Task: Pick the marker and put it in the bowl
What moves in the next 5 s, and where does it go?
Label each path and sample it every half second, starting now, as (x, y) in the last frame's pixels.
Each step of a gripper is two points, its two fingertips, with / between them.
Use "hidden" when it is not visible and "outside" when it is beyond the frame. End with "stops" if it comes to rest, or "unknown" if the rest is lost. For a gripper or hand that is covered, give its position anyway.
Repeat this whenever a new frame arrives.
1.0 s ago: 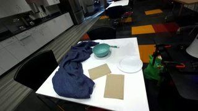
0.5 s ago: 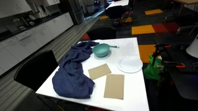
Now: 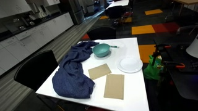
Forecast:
gripper: (143, 1)/(144, 0) (129, 12)/(125, 14) (124, 21)/(120, 25) (120, 29)/(116, 33) (119, 35)/(115, 40) (119, 36)/(115, 41) (117, 39)/(113, 43) (115, 41)/(112, 45) (113, 44)/(110, 48) (112, 46)/(110, 48) (113, 43)/(112, 44)

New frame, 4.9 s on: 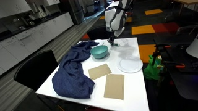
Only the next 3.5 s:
green and white marker: (115, 45) (115, 40) (110, 41) (103, 43) (100, 47) (99, 51) (99, 53) (98, 54)
gripper: (113, 44)/(112, 45) (113, 39)/(112, 40) (108, 39)/(107, 40) (101, 41)/(99, 41) (97, 45)/(95, 46) (98, 48)/(95, 49) (99, 45)/(92, 48) (103, 39)/(95, 42)

